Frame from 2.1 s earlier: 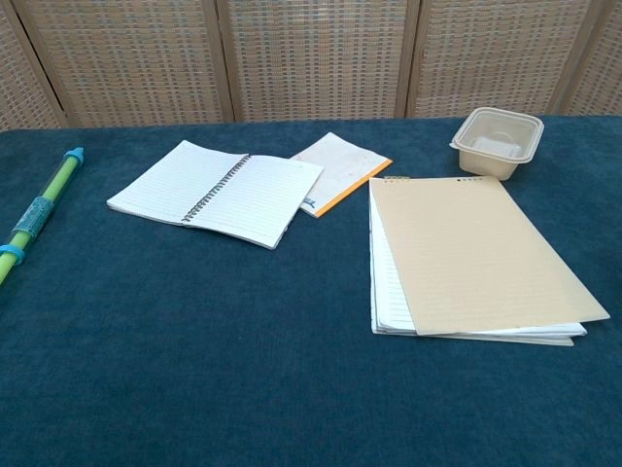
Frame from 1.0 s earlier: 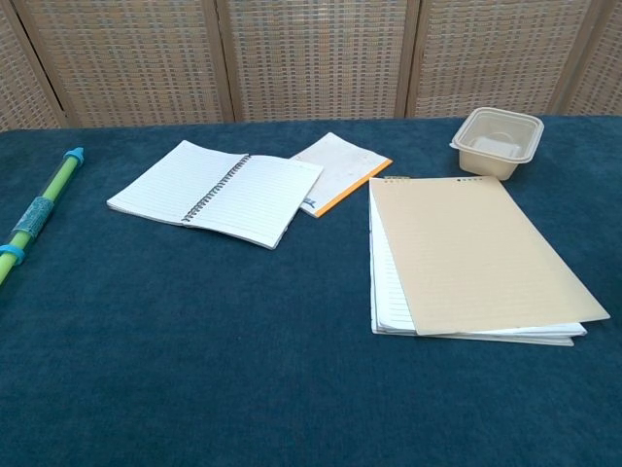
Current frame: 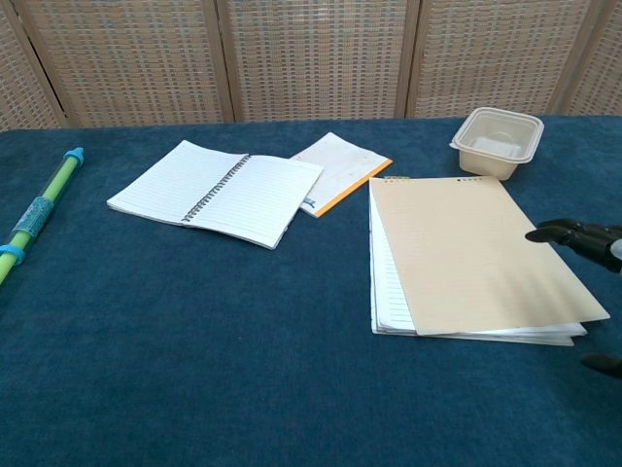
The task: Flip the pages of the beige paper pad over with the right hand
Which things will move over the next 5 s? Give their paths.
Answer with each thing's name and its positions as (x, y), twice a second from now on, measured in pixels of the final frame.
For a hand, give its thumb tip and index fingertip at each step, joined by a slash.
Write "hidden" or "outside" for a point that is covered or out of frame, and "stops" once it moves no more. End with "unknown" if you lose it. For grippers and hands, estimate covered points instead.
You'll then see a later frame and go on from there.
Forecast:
beige paper pad: (470, 258) (470, 258) (470, 258) (470, 258) (466, 254) (463, 252) (455, 252) (447, 250) (440, 247) (435, 242) (444, 263)
five-fingered robot hand: (581, 360)/(525, 236) (560, 342)/(512, 238) (558, 345)/(512, 250) (553, 343)/(509, 251) (545, 335)/(505, 246) (536, 310)/(497, 242) (514, 299)/(473, 226) (495, 294)/(456, 218) (482, 275)/(446, 213) (475, 262)/(442, 212) (497, 237)/(473, 219)

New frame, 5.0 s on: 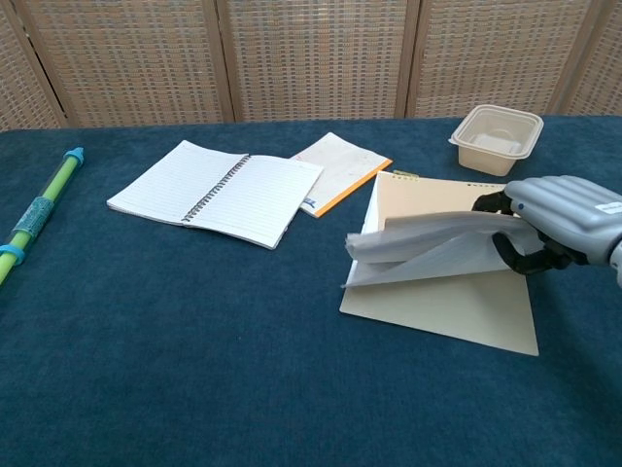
beige paper pad: (443, 261) (458, 295) (490, 351) (523, 386) (548, 400) (554, 403) (529, 359) (526, 314) (518, 284) (504, 273) (496, 270)
five-fingered robot hand: (495, 235)/(471, 218) (524, 253)/(495, 228) (582, 288)/(539, 265) (619, 361)/(589, 316) outside outside (619, 268)/(593, 225) (596, 164)/(581, 128) (561, 100)/(551, 69) (520, 78)/(507, 52) (500, 69)/(488, 44)

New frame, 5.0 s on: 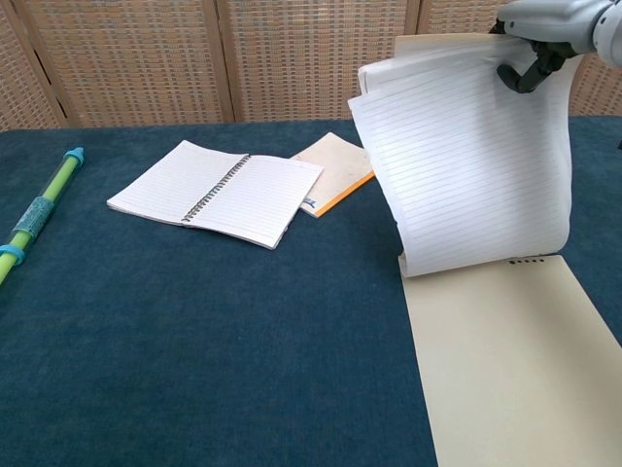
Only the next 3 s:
beige paper pad: (496, 270) (492, 272) (488, 273) (482, 281) stops
five-fingered robot hand: (499, 68)/(487, 44) (470, 90)/(459, 62) (456, 101)/(444, 66) (446, 142)/(426, 94) (460, 152)/(424, 74) (497, 152)/(454, 61) outside

